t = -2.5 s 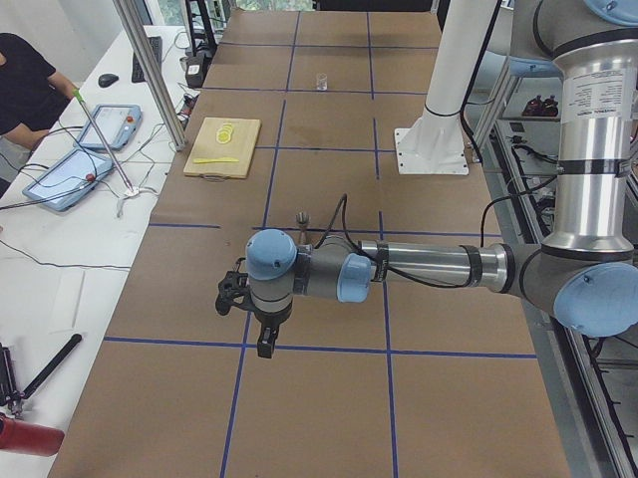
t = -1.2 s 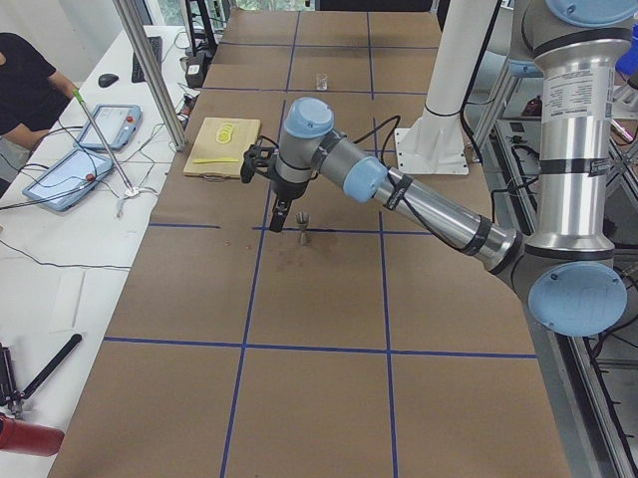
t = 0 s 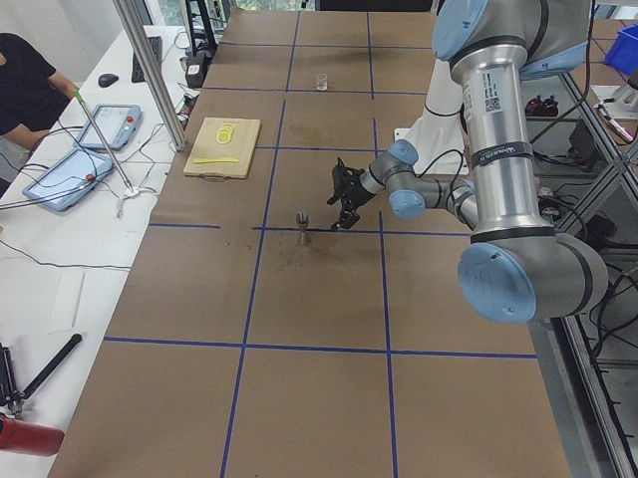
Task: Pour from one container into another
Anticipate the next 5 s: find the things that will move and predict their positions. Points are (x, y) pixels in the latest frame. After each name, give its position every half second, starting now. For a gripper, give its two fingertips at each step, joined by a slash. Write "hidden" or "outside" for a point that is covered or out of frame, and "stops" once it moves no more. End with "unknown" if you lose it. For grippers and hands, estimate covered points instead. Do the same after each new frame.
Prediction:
steel jigger: (303, 228) (303, 228) (303, 228) (303, 228) (303, 228) (303, 228) (303, 228) (303, 228) (303, 228) (301, 222) (296, 209)
robot's left gripper: (332, 228)/(329, 205) (323, 240)/(319, 219) (312, 240)/(309, 220) (307, 238)/(304, 220) (305, 240)/(303, 223) (303, 239)/(301, 223) (302, 240)/(300, 225) (300, 240)/(299, 227) (298, 237)/(297, 227) (297, 233)/(296, 227) (289, 214)/(289, 209)
robot's right gripper: (304, 11)/(307, 6) (313, 17)/(316, 12) (326, 25)/(330, 19) (336, 35)/(340, 27) (342, 40)/(346, 31) (347, 45)/(350, 35) (351, 45)/(353, 36) (351, 48)/(353, 38) (348, 52)/(350, 41) (345, 59)/(346, 49) (342, 61)/(343, 51)

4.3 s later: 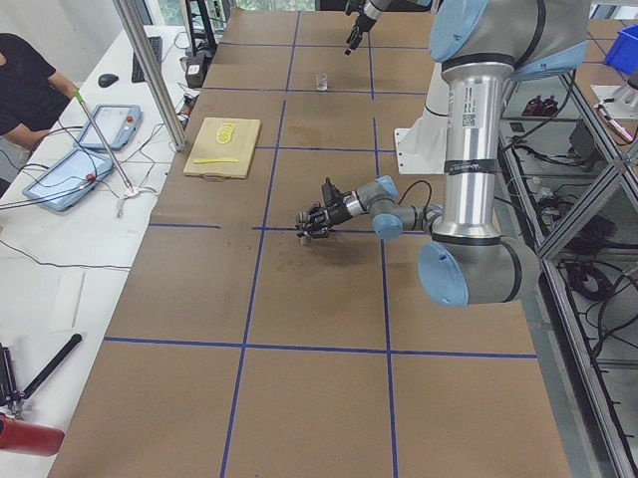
steel jigger: (303, 228) (298, 215) (295, 202) (292, 190) (289, 177) stops
robot's left gripper: (298, 236)/(297, 227) (293, 224)/(293, 219) (285, 200)/(285, 196) (284, 188)/(285, 183) (285, 181)/(286, 177) stops
robot's right gripper: (346, 56)/(347, 46) (343, 60)/(344, 50) (340, 65)/(340, 56) (335, 74)/(333, 64) (332, 83)/(330, 72) (328, 87)/(326, 75) (321, 88)/(320, 76) (316, 91)/(315, 78) (316, 90)/(316, 78) (319, 89)/(318, 77) (321, 89)/(320, 78)

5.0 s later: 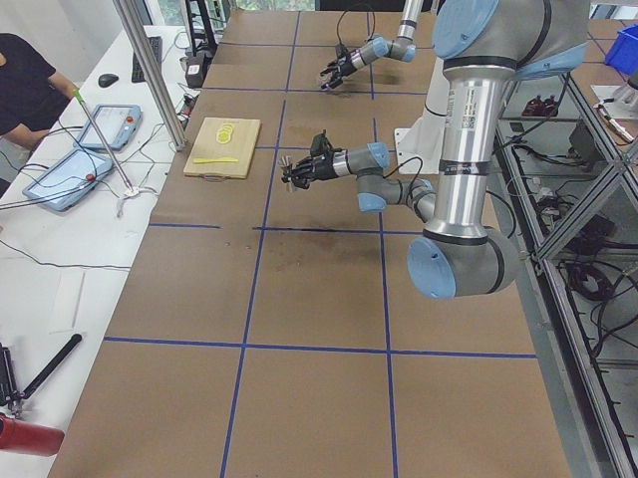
steel jigger: (288, 173) (288, 173) (288, 173) (292, 161) (300, 137) (307, 114) (307, 113) stops
small clear glass: (322, 82) (322, 81) (322, 81) (320, 78) (316, 73) (312, 69) (306, 66) (300, 62) (299, 65) (298, 68) (298, 71)
robot's left gripper: (283, 180)/(284, 176) (283, 180)/(284, 176) (283, 180)/(284, 176) (283, 177)/(285, 173) (293, 139)/(295, 135) (304, 117)/(307, 114) (305, 117)/(309, 115) (303, 116)/(307, 114) (303, 113)/(307, 111) stops
robot's right gripper: (321, 89)/(320, 78) (322, 90)/(320, 81) (321, 89)/(320, 83) (320, 85)/(319, 79) (318, 83)/(316, 76) (310, 76)/(307, 68) (305, 69)/(300, 62) (300, 69)/(295, 60) (300, 74)/(294, 64) (300, 77)/(293, 67) (299, 80)/(292, 70)

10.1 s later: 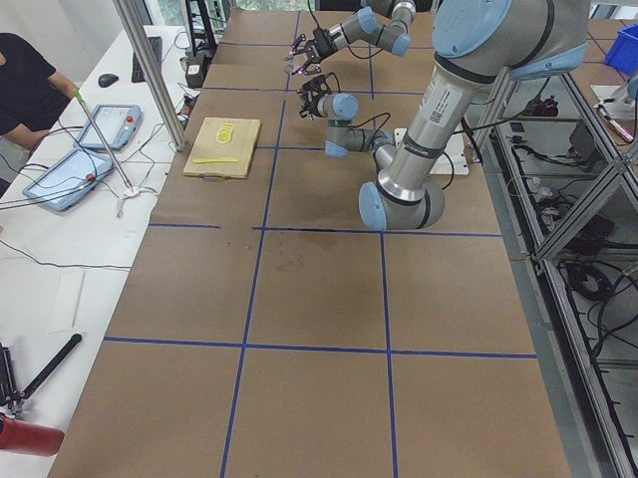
steel jigger: (307, 107) (296, 115) (286, 126) (281, 162) (281, 188) (289, 201) (297, 214) (304, 223) stops
small clear glass: (290, 67) (296, 64) (302, 62) (304, 58) (305, 55) (305, 54) (306, 53) (306, 54) (307, 56) (309, 58) (311, 60)
robot's left gripper: (304, 108)/(308, 106) (297, 116)/(301, 113) (284, 131)/(288, 129) (272, 169)/(275, 166) (276, 202)/(278, 198) (284, 221)/(284, 216) (293, 228)/(294, 223) (299, 227)/(300, 222) (300, 227)/(301, 220) (301, 228)/(303, 215) (309, 232)/(314, 211)
robot's right gripper: (290, 74)/(285, 62) (295, 69)/(291, 59) (301, 69)/(299, 61) (304, 66)/(303, 59) (301, 61)/(301, 55) (303, 59)/(303, 53) (303, 58)/(304, 54) (303, 59)/(304, 54) (304, 61)/(305, 56) (307, 63)/(307, 59) (308, 65)/(309, 60)

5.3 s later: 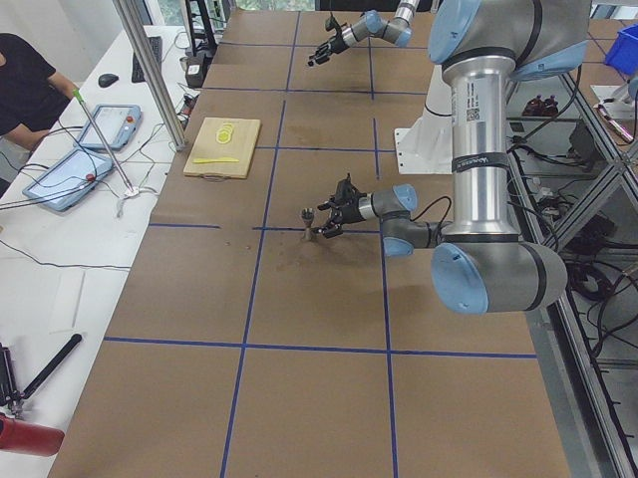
small clear glass: (312, 61) (316, 66) (322, 75) (324, 78) stops
robot's left gripper: (313, 230)/(319, 209) (328, 228)/(334, 206) (342, 216)/(350, 194) (344, 211)/(352, 189) (344, 208)/(351, 185) (342, 206)/(350, 183) (342, 206)/(349, 182) (342, 204)/(350, 181) (346, 196)/(354, 172) (349, 190)/(356, 165) (329, 183)/(340, 160)
robot's right gripper: (308, 66)/(309, 61) (312, 72)/(313, 67) (319, 81)/(320, 76) (323, 86)/(323, 80) (325, 88)/(326, 79) (326, 88)/(327, 79) (326, 89)/(328, 79) (328, 85)/(329, 76) (339, 87)/(338, 78) (352, 80)/(349, 72) (355, 69)/(351, 59)

